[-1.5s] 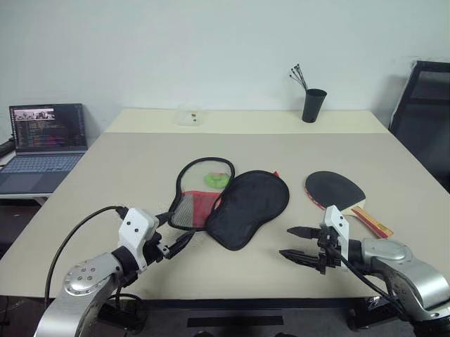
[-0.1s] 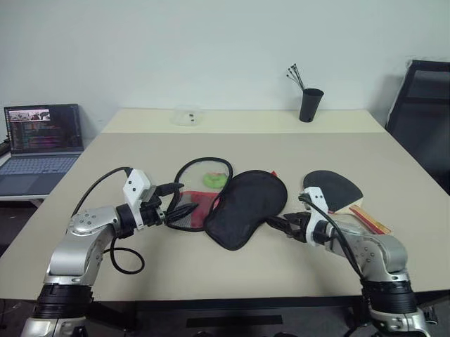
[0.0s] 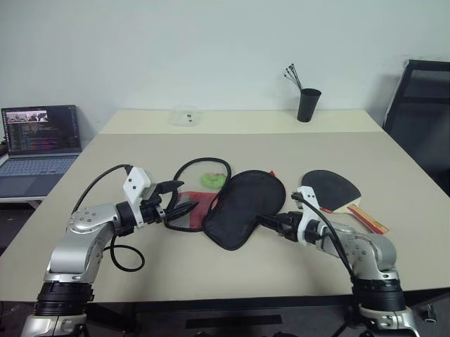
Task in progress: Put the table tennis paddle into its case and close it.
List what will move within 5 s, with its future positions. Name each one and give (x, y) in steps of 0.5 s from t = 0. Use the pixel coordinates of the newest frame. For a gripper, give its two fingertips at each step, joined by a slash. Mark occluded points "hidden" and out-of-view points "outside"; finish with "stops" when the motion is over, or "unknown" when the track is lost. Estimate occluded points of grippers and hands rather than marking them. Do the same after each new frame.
black and red paddle case: (226, 202) (225, 200) (224, 197) (227, 196) (232, 194) (237, 192) (242, 191) (242, 191) (240, 192) (238, 191) (235, 191)
table tennis paddle: (338, 197) (338, 197) (337, 197) (338, 197) (337, 197) (337, 197) (338, 197) (336, 196) (336, 193) (340, 180) (344, 166)
left gripper: (184, 183)/(199, 202) (185, 183)/(200, 203) (186, 183)/(200, 203) (187, 184)/(202, 204) (189, 185)/(204, 205) (191, 185)/(205, 205) (196, 184)/(210, 204) (206, 181)/(220, 203) (211, 180)/(223, 202) (210, 183)/(223, 204) (209, 185)/(222, 207)
right gripper: (275, 216)/(256, 218) (253, 216)/(241, 217) (231, 216)/(225, 217) (239, 213)/(235, 215) (256, 208)/(252, 210) (271, 204)/(266, 206) (280, 199)/(274, 202) (316, 186)/(301, 195) (360, 199)/(342, 206) (358, 192)/(346, 197) (356, 185)/(349, 187)

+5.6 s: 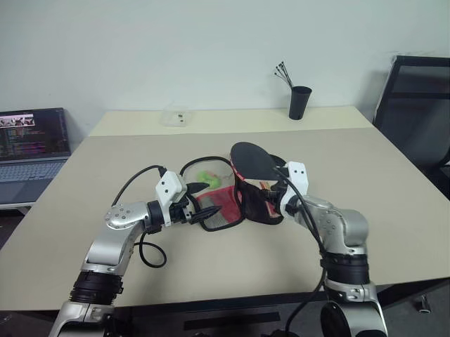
black and red paddle case: (236, 191) (234, 191) (234, 191) (234, 191) (232, 191) (232, 191) (231, 191) (236, 190) (253, 188) (263, 186) (261, 186)
table tennis paddle: (258, 171) (262, 176) (263, 178) (262, 181) stops
left gripper: (210, 185)/(222, 207) (210, 186)/(223, 208) (210, 187)/(223, 208) (210, 187)/(223, 209) (205, 188)/(218, 209) (192, 193)/(204, 210) (177, 201)/(183, 207) (202, 196)/(203, 198) (235, 184)/(237, 186) (249, 175)/(251, 177) (217, 169)/(219, 172)
right gripper: (264, 192)/(259, 194) (264, 192)/(259, 194) (263, 194)/(256, 196) (261, 195)/(251, 199) (258, 188)/(242, 195) (263, 180)/(248, 194) (277, 180)/(267, 202) (278, 180)/(268, 203) (289, 179)/(276, 200) (295, 177)/(280, 193) (291, 185)/(274, 192)

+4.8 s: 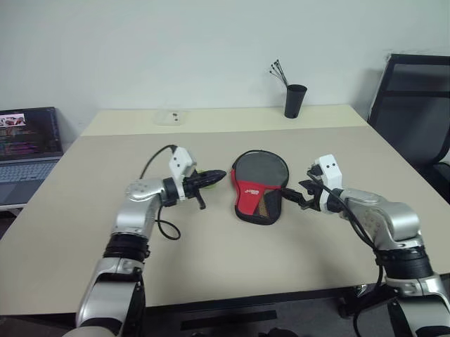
black and red paddle case: (260, 185) (262, 186) (261, 186) (254, 187) (249, 186) (225, 205) (227, 221) (229, 236) (230, 242) stops
table tennis paddle: (260, 182) (262, 183) (262, 183) (254, 183) (248, 185) (226, 201) (228, 214) (230, 227) (230, 232) stops
green plush zipper charm: (205, 179) (207, 180) (207, 180) (200, 182) (197, 183) (181, 187) (182, 192) (182, 196) stops
left gripper: (225, 171)/(226, 174) (205, 166)/(207, 168) (206, 166)/(207, 168) (207, 167)/(208, 169) (200, 177)/(201, 179) (189, 226)/(191, 229) (191, 234)/(192, 236) (193, 241)/(194, 244) (192, 243)/(193, 245) (190, 242)/(192, 245) (185, 236)/(187, 239)
right gripper: (298, 183)/(278, 190) (281, 188)/(266, 194) (280, 189)/(265, 195) (267, 193)/(259, 196) (258, 195)/(254, 197) (238, 213)/(233, 216) (241, 228)/(236, 231) (243, 244)/(239, 247) (248, 243)/(241, 251) (257, 227)/(243, 244) (258, 206)/(242, 228)

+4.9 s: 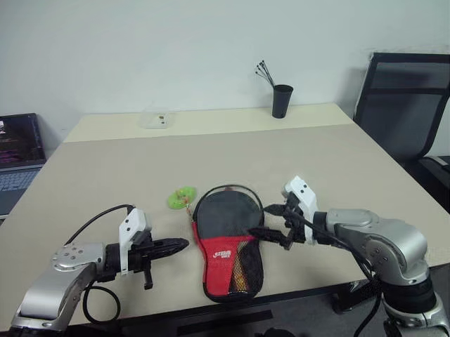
green plush zipper charm: (182, 197) (183, 197) (185, 197) (187, 196) (188, 196) (189, 196) (190, 191) (192, 184) (204, 176) (242, 172) (282, 182)
left gripper: (188, 241)/(189, 244) (173, 215)/(177, 221) (173, 202)/(184, 210) (178, 193)/(195, 200) (181, 190)/(199, 197) (184, 194)/(197, 199) (187, 191)/(196, 196) (189, 184)/(196, 188) (202, 176)/(207, 179) (240, 170)/(244, 175) (278, 177)/(283, 183)
right gripper: (263, 209)/(247, 231) (238, 192)/(222, 216) (232, 190)/(215, 214) (230, 192)/(213, 216) (229, 197)/(212, 220) (226, 205)/(209, 227) (225, 210)/(208, 232) (225, 214)/(209, 236) (225, 217)/(209, 239) (226, 218)/(210, 241) (227, 220)/(211, 242)

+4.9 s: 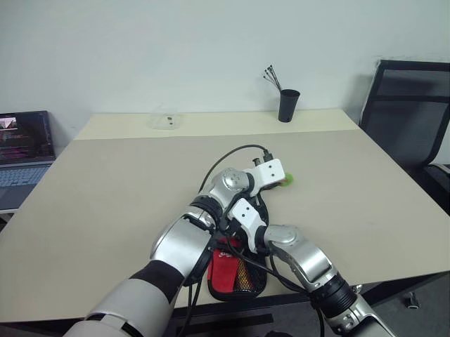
black and red paddle case: (234, 242) (233, 243) (231, 243) (232, 242) (234, 242) (233, 242) (233, 242) (235, 242) (239, 243) (243, 244) (243, 244)
table tennis paddle: (235, 234) (233, 234) (232, 234) (233, 234) (235, 233) (234, 233) (234, 233) (236, 234) (240, 235) (244, 236) (244, 236)
green plush zipper charm: (283, 180) (278, 189) (274, 198) (274, 198) (275, 198) (275, 198) (275, 198) (279, 201) (287, 252) (296, 303) (289, 317)
left gripper: (281, 178)/(285, 182) (265, 174)/(274, 186) (250, 171)/(263, 191) (234, 193)/(242, 207) (247, 217)/(251, 221) (244, 215)/(248, 219) (243, 216)/(247, 219) (249, 220)/(252, 223) (254, 221)/(258, 224) (260, 222)/(263, 225) (248, 215)/(254, 222)
right gripper: (227, 220)/(211, 242) (226, 219)/(210, 242) (224, 218)/(208, 241) (240, 214)/(223, 234) (272, 199)/(253, 211) (286, 187)/(266, 192) (285, 193)/(270, 197) (283, 198)/(278, 199) (290, 247)/(285, 250) (297, 297)/(292, 301) (292, 286)/(287, 292)

